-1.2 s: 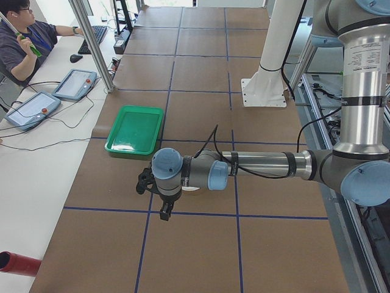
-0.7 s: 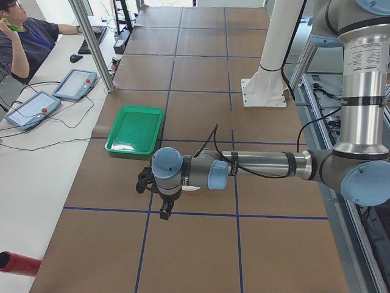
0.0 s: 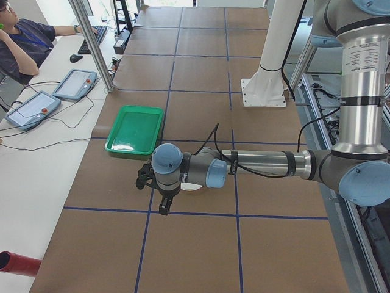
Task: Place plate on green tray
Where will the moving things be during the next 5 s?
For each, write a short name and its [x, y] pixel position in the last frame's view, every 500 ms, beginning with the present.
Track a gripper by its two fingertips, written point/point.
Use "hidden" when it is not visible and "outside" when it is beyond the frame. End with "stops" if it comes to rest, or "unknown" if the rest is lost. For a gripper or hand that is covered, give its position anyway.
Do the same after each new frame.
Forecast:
white plate with yellow utensil: [191, 174] [191, 174] [191, 174] [195, 172] [199, 170] [193, 154] [174, 142] [152, 134] [133, 127] stops
robot gripper: [163, 214]/[165, 211] [173, 212]/[174, 209] [182, 209]/[184, 206] [187, 203]/[189, 201] [191, 197]/[193, 195] [183, 181]/[185, 179] [167, 166]/[169, 164] [150, 152]/[151, 150] [135, 141]/[136, 138] [134, 148]/[136, 145] [135, 158]/[136, 155]

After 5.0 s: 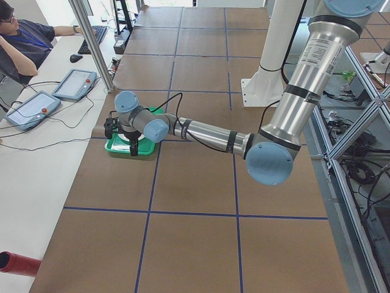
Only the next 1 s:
robot gripper: [133, 156]/[135, 152] [149, 189]/[150, 185] [164, 221]/[166, 218]

